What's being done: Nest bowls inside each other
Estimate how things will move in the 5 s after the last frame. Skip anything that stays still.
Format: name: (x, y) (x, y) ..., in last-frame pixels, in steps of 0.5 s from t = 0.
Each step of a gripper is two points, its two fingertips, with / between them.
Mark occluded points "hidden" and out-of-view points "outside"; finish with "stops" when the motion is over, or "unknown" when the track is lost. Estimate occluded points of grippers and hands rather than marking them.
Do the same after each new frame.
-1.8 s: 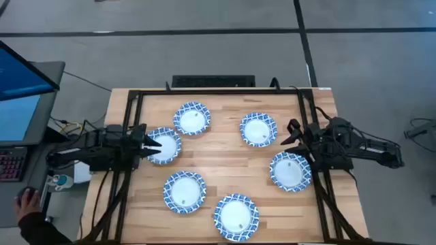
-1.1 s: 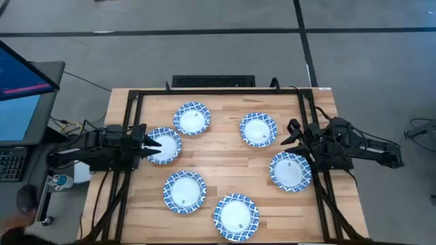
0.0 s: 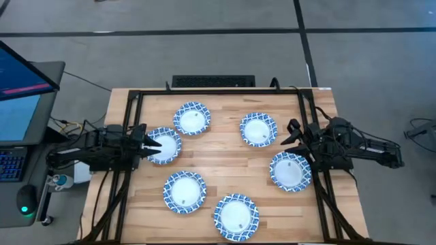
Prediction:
robot's left gripper: (162, 147)/(161, 152) (162, 147)/(161, 152) (160, 125)/(161, 128) (163, 124)/(162, 129) (159, 105)/(159, 112) (163, 104)/(164, 111) stops
robot's right gripper: (285, 150)/(281, 143) (285, 150)/(280, 143) (287, 144)/(283, 137) (291, 138)/(285, 131) (310, 125)/(301, 117) (276, 130)/(274, 124) (273, 129)/(275, 123) (264, 136)/(267, 131) (264, 146)/(266, 141) (261, 147)/(262, 141) (257, 145)/(259, 140)

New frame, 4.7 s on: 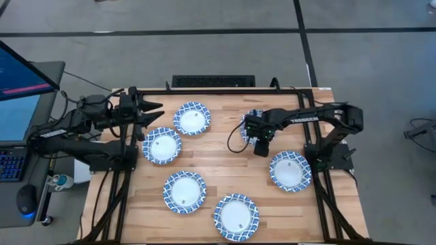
blue patterned paper bowl: (258, 127) (259, 128) (259, 129) (260, 129) (258, 130) (257, 131) (256, 132) (255, 133) (255, 131) (254, 129) (262, 137)
robot's right gripper: (259, 146)/(260, 140) (255, 143)/(256, 137) (249, 141)/(250, 134) (251, 144)/(253, 138) (252, 147)/(255, 141) (250, 151)/(254, 142) (247, 151)/(250, 142) (245, 152)/(248, 143) (248, 145)/(248, 144) (247, 143)/(247, 142) (257, 151)/(258, 151)

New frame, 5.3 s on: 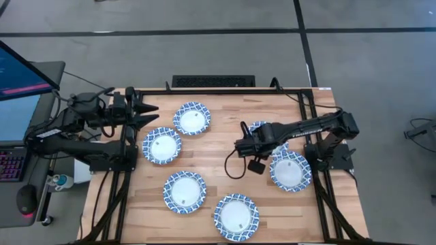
blue patterned paper bowl: (268, 139) (240, 147) (216, 152) (196, 163) (187, 175) (183, 183) (181, 189) stops
robot's right gripper: (261, 154)/(261, 153) (234, 164)/(234, 164) (215, 166)/(215, 166) (193, 178)/(193, 178) (187, 193)/(187, 193) (183, 198)/(183, 198) (179, 202)/(178, 195) (184, 205)/(183, 197) (190, 209)/(189, 201) stops

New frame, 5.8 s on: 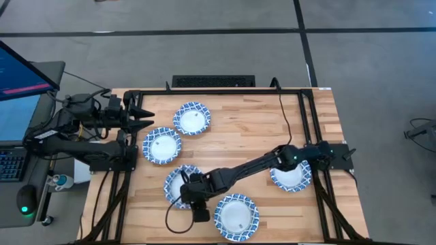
blue patterned paper bowl: (184, 186) (184, 186) (185, 186) (185, 186) (185, 186) (191, 185) (204, 181) (212, 171) (217, 168) stops
blue patterned paper bowl: (185, 187) (185, 187) (185, 187) (185, 187) (185, 187) (191, 185) (204, 181) (212, 172) (217, 168) stops
robot's left gripper: (156, 115)/(155, 122) (156, 118)/(156, 125) (156, 118)/(156, 125) (156, 118)/(156, 125) (156, 118)/(156, 124) (156, 118)/(156, 124) (156, 118)/(156, 124) (156, 118)/(156, 124) (156, 118)/(156, 125) (157, 117)/(158, 122) (181, 124)/(182, 130)
robot's right gripper: (191, 207)/(190, 200) (189, 200)/(189, 192) (191, 180)/(192, 173) (193, 184)/(193, 177) (193, 185)/(193, 179) (198, 186)/(198, 179) (214, 182)/(214, 175) (220, 171)/(220, 165) (223, 164)/(223, 159) (218, 147)/(219, 141) (226, 133)/(227, 125)

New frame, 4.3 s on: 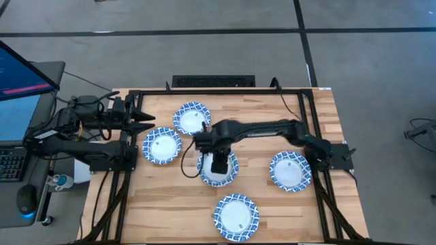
robot's left gripper: (156, 119)/(156, 125) (171, 123)/(172, 129) (193, 123)/(194, 128) (202, 128)/(202, 132) (196, 129)/(196, 134) (188, 128)/(188, 133) (192, 128)/(192, 132) (194, 126)/(195, 129) (194, 126)/(196, 128) (191, 122)/(192, 126) (185, 132)/(186, 137)
robot's right gripper: (220, 159)/(221, 153) (223, 132)/(225, 126) (220, 119)/(221, 112) (208, 120)/(209, 114) (199, 126)/(199, 121) (215, 124)/(215, 119) (222, 132)/(221, 127) stops

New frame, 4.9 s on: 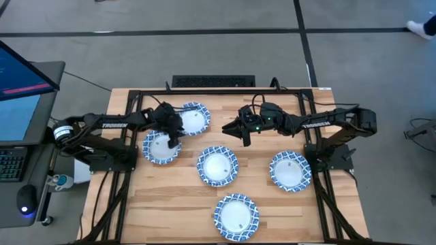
robot's left gripper: (185, 131)/(186, 135) (190, 125)/(191, 130) (198, 131)/(197, 136) (197, 136)/(197, 141) (198, 139)/(198, 139) (201, 136)/(201, 137) (199, 138)/(199, 142) stops

